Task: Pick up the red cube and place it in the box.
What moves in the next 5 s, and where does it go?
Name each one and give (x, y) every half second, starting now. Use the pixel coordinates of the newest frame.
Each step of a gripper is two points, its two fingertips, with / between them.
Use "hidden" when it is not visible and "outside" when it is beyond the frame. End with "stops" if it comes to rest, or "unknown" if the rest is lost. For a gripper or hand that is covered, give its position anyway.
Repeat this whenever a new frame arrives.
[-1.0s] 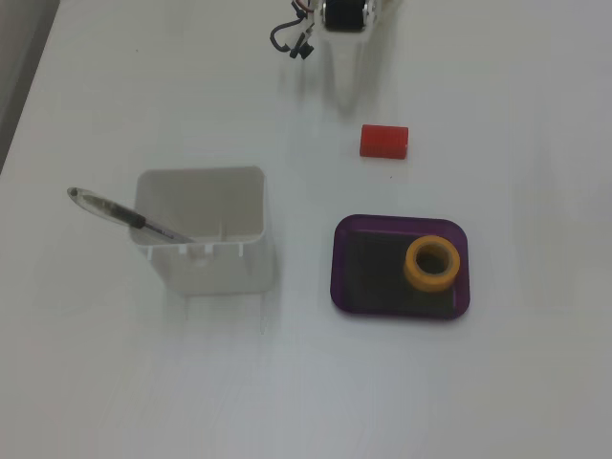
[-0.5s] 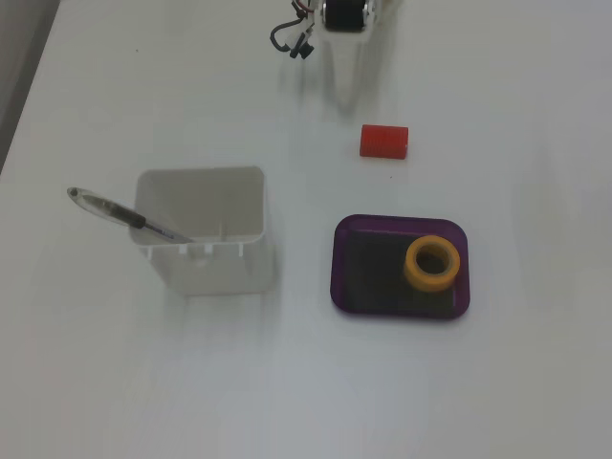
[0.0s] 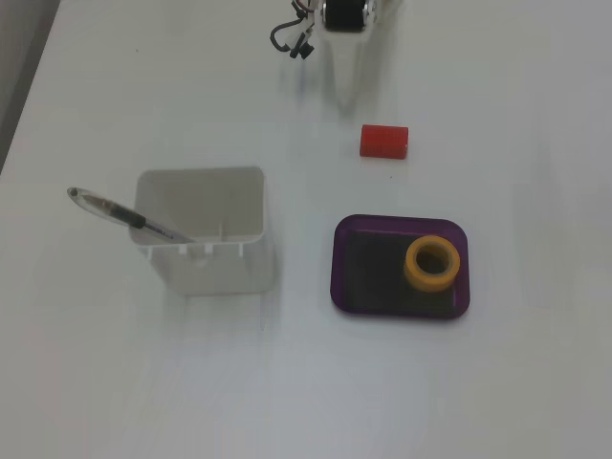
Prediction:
red cube: (384, 142) (384, 142) (384, 142) (384, 142) (384, 142) (384, 142) (386, 141) (396, 148) (406, 202) (367, 239) (372, 243)
gripper: (344, 91)/(343, 94) (347, 91)/(346, 94) (356, 92)/(356, 95) (361, 100)/(361, 100) (405, 81)/(406, 87) (403, 103)/(400, 135) (381, 122)/(374, 154) (392, 138)/(391, 144) (413, 210)/(413, 215) (366, 243)/(365, 248) (369, 244)/(368, 253)

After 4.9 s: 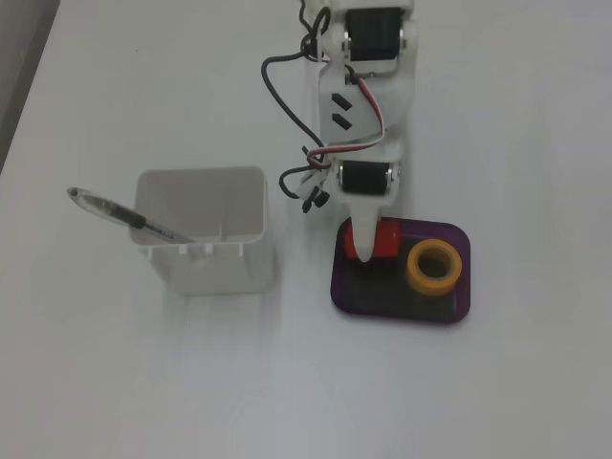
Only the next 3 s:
red cube: (372, 239) (374, 261) stops
gripper: (367, 243)/(366, 249) (375, 209)/(369, 237) (367, 37)/(362, 49) (340, 69)/(332, 82) (332, 85)/(328, 90) (331, 83)/(331, 83) (331, 83)/(331, 83)

